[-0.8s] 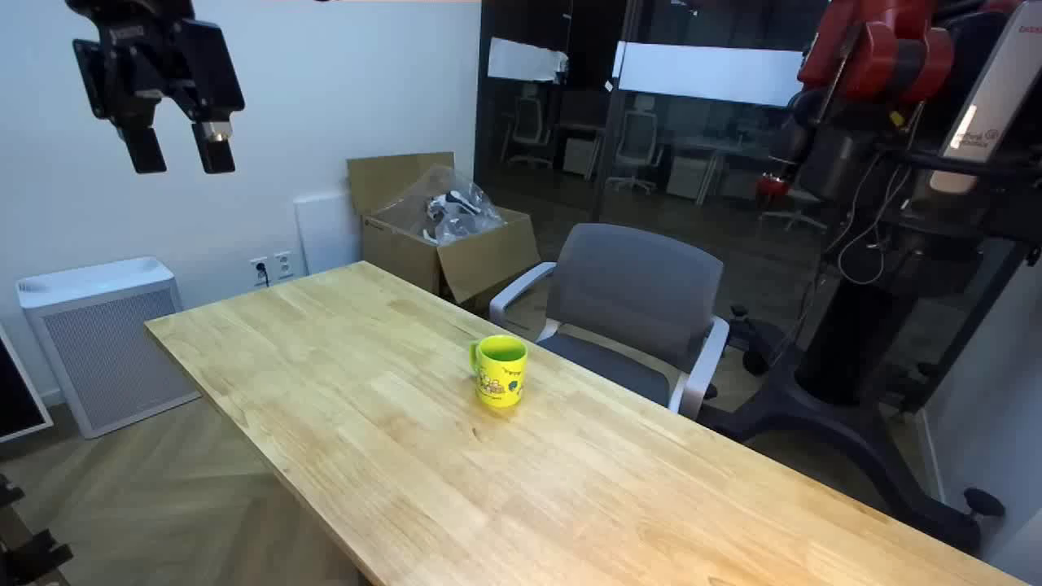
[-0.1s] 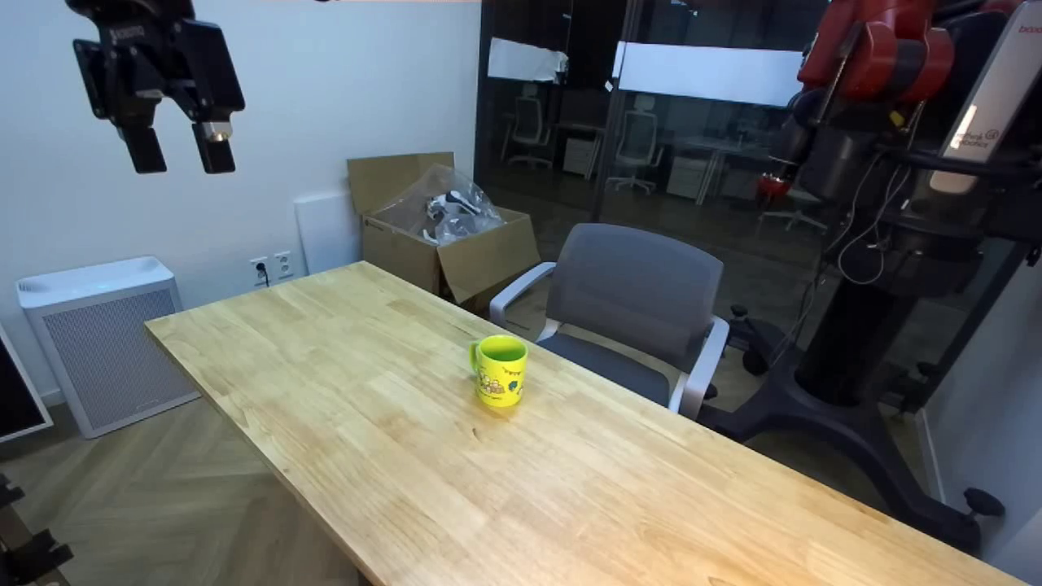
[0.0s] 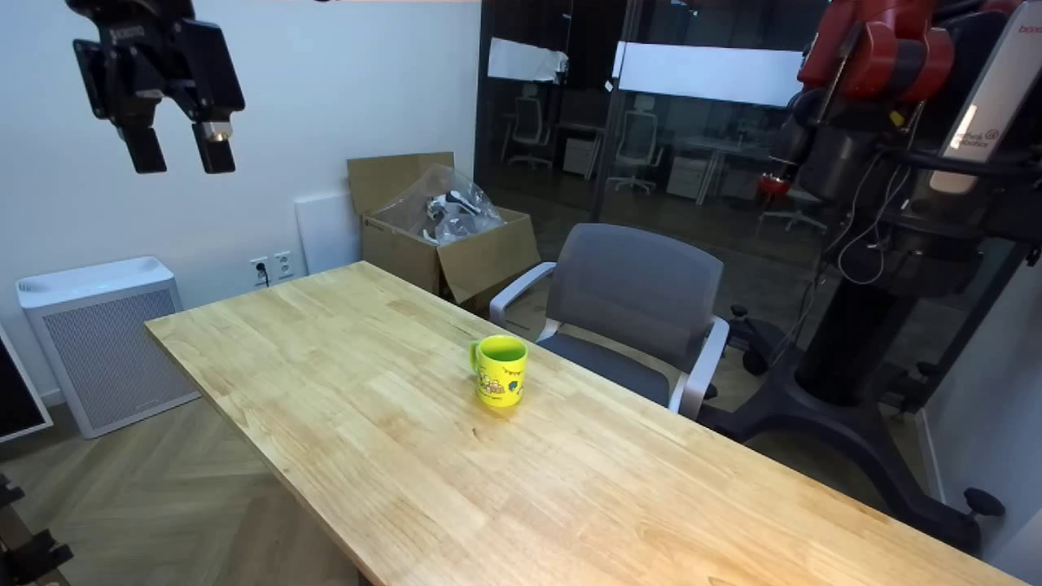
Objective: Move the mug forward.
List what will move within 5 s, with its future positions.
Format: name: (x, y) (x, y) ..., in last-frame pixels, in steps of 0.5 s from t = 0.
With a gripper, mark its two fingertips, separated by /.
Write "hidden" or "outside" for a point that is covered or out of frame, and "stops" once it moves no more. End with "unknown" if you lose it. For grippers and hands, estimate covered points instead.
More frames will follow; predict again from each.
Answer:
gripper: (221, 168)/(157, 168) (299, 163)/(250, 158) (466, 237)/(419, 212) (489, 283)/(438, 260) (495, 282)/(444, 258) (589, 298)/(543, 269) (570, 324)/(531, 298) (566, 329)/(528, 304) (538, 344)/(500, 321) (534, 364)/(497, 341) (541, 382)/(503, 358)

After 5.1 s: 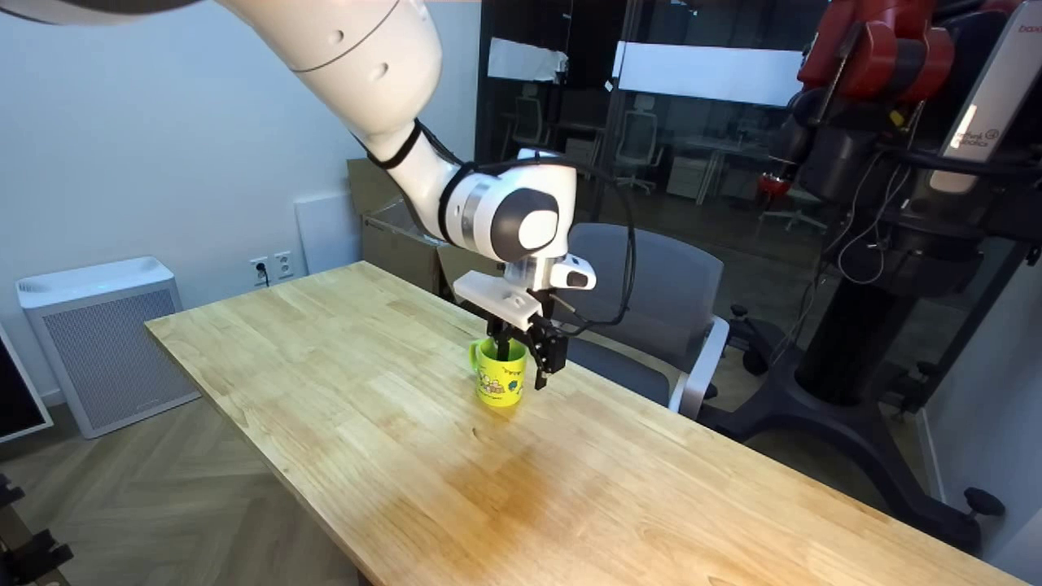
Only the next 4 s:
yellow-green mug: (500, 371) (496, 374) (490, 376) (465, 387) (440, 398) (414, 409) (365, 415) (347, 426) (345, 430)
gripper: (540, 386)/(504, 363) (528, 382)/(511, 372) (516, 375)/(512, 373) (503, 378)/(499, 375) (450, 393)/(447, 390) (420, 418)/(419, 413) (363, 429)/(363, 424) (344, 442)/(346, 431) (355, 449)/(361, 406)

